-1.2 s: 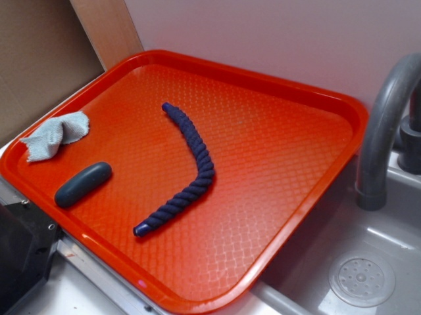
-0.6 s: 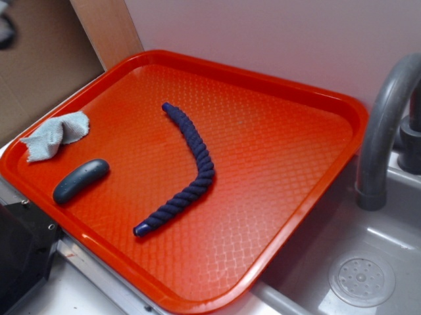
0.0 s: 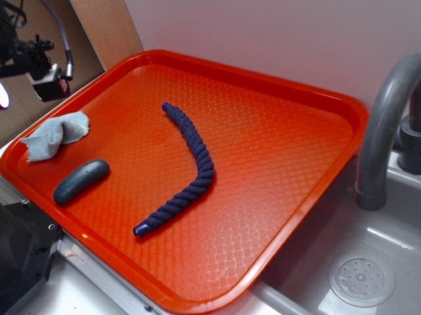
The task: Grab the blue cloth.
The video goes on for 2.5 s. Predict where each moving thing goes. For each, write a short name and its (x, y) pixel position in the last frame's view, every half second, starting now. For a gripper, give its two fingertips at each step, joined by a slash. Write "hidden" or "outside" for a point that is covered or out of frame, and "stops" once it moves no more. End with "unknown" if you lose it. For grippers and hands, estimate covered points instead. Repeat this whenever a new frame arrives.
light blue cloth: (55, 135) (56, 134) (62, 129) (65, 127) (58, 129) (51, 131)
black robot gripper: (1, 107)/(51, 96) (5, 120)/(54, 107) (30, 130)/(80, 116) (50, 139)/(98, 126) (43, 142)/(78, 134) (37, 144)/(60, 140)

